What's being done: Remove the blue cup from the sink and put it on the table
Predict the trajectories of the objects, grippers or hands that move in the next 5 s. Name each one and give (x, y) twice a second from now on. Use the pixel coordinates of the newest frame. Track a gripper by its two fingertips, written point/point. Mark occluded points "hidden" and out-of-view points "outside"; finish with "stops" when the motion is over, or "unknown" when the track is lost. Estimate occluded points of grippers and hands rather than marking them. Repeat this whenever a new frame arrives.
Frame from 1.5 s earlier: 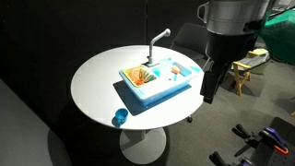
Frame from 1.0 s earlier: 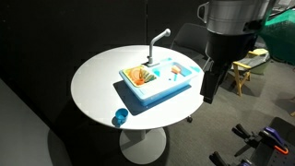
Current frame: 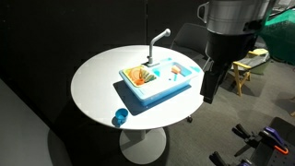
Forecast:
gripper: (221, 80)/(209, 99) (217, 71)/(205, 88) (203, 52)/(191, 66) (186, 44)/(175, 54) (180, 42)/(170, 49) (184, 42)/(174, 48) (190, 47)/(180, 53) (191, 56)/(182, 62) (188, 55)/(178, 60) (183, 56)/(171, 60) (178, 60)/(164, 61)

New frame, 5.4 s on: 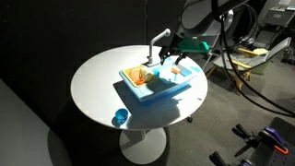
gripper: (176, 64)/(162, 64) (175, 67)/(162, 67) (176, 63)/(162, 62) (175, 66)/(162, 65) (172, 67)/(159, 66) (170, 69)/(157, 68) (169, 71)/(156, 71) (170, 72)/(157, 72) (171, 72)/(159, 72) (170, 73)/(158, 73) (168, 74)/(156, 75)

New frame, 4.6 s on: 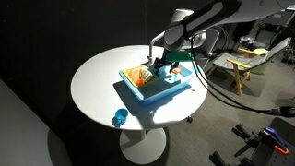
small blue cup: (157, 73) (158, 74) (160, 75) (161, 75) (161, 75) (159, 74) (158, 71) (159, 68) (162, 66) (169, 62) (178, 56)
gripper: (170, 73)/(157, 73) (168, 75)/(156, 76) (168, 76)/(156, 77) (165, 77)/(159, 78) (164, 77)/(159, 77) (162, 76)/(157, 76) (161, 73)/(155, 74) (161, 70)/(155, 71) (164, 68)/(158, 70) (170, 62)/(164, 64) (182, 57)/(175, 59)

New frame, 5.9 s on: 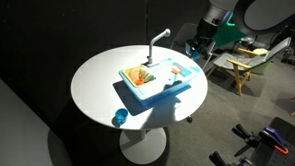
small blue cup: (193, 53) (200, 52) (198, 57) (197, 63) (198, 69) (200, 71) (201, 72) (198, 73) (197, 81) (201, 90) (199, 90)
gripper: (196, 55)/(190, 57) (204, 53)/(197, 55) (200, 59)/(194, 60) (199, 65)/(192, 65) (201, 74)/(194, 74) (202, 74)/(195, 74) (204, 74)/(197, 76) (202, 74)/(195, 76) (199, 83)/(193, 85) (204, 91)/(198, 93) (202, 91)/(195, 93)

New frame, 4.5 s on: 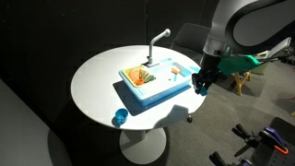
small blue cup: (201, 89) (199, 90) (194, 87) (188, 88) (182, 89) (180, 94) (180, 96) (181, 99) (183, 103) (184, 104) (182, 105)
gripper: (204, 91)/(198, 93) (202, 91)/(195, 93) (197, 88)/(191, 91) (191, 89)/(186, 92) (185, 88)/(180, 91) (183, 94)/(177, 97) (182, 96)/(177, 99) (184, 99)/(179, 102) (186, 102)/(181, 105) stops

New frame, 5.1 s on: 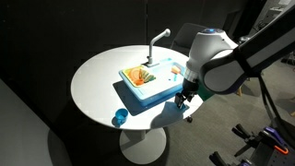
gripper: (188, 101)/(180, 107) (190, 99)/(178, 106) (190, 99)/(178, 106) (193, 95)/(180, 102) (202, 83)/(187, 92) (203, 64)/(187, 73) (206, 56)/(188, 63) (217, 53)/(199, 61) (222, 54)/(203, 61) stops

